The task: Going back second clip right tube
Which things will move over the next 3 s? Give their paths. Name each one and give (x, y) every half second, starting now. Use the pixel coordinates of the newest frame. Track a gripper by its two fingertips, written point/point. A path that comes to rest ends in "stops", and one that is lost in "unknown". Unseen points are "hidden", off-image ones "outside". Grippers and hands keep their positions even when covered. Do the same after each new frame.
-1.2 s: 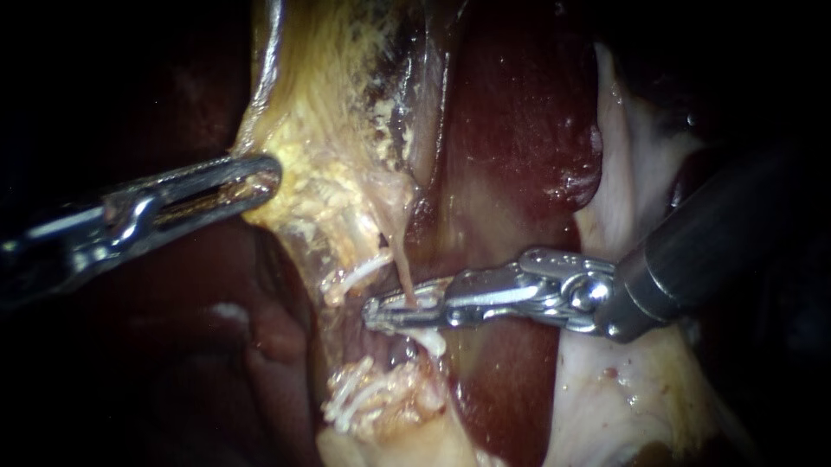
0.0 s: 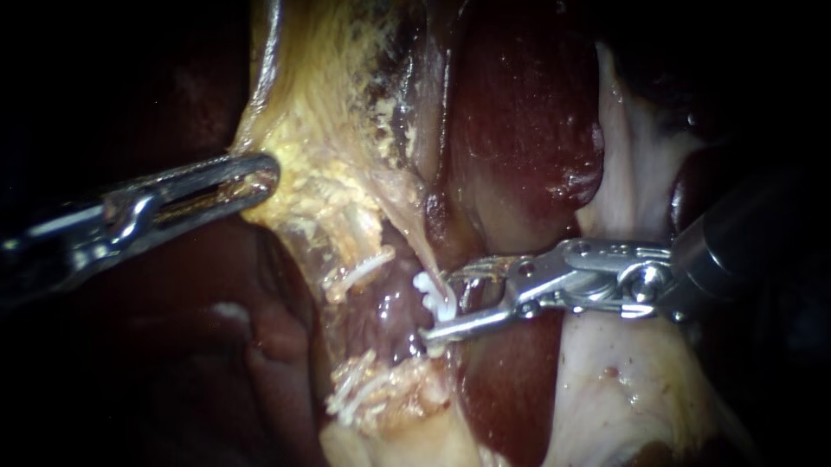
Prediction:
white surgical clip: (434, 297) (414, 304) (401, 307) (402, 308) (401, 310) (407, 310) (415, 310)
yellowish gallbladder: (345, 134) (345, 134) (345, 134) (345, 134) (345, 134) (355, 132) (369, 130)
left gripper: (277, 167)/(273, 182) (278, 167)/(274, 181) (280, 166)/(276, 180) (278, 167)/(274, 181) (277, 167)/(273, 181) (294, 161)/(292, 177) (321, 154)/(322, 171)
right gripper: (427, 278)/(423, 337) (398, 283)/(387, 341) (378, 282)/(363, 337) (431, 256)/(429, 325) (475, 233)/(482, 314) (487, 219)/(496, 305) (490, 221)/(499, 307)

